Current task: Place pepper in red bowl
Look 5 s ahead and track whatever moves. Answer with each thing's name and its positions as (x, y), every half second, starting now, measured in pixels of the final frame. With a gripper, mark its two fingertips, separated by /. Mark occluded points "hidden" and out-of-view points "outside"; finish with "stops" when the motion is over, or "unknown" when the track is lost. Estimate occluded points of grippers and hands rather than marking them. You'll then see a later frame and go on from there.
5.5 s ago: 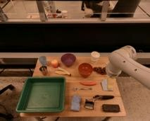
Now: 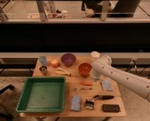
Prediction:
red chili pepper: (88, 84) (88, 84) (88, 84) (88, 84) (88, 84) (88, 84) (88, 83) (88, 81) (90, 79) (90, 77) (87, 75)
robot's right gripper: (93, 88)/(89, 73) (93, 88)/(90, 73) (94, 88)/(90, 74) (95, 90)/(90, 76) (94, 90)/(91, 76) (94, 88)/(91, 75) (93, 86)/(91, 78) (93, 81)/(93, 80) (96, 78)/(96, 77) (96, 75)/(95, 75) (93, 74)/(92, 73)

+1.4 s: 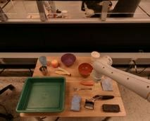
red chili pepper: (88, 84) (88, 84) (88, 84) (88, 83) (88, 82) (90, 80) (90, 77) (88, 76) (86, 73) (85, 70) (83, 68)
robot's right gripper: (95, 89)/(90, 75) (94, 90)/(90, 76) (94, 88)/(91, 75) (93, 86)/(91, 77) (93, 82)/(92, 80) (95, 79)/(95, 78) (96, 76)/(96, 75) (93, 75)/(93, 74) (91, 72)/(90, 71) (88, 67)/(88, 66) (87, 66)/(87, 65)

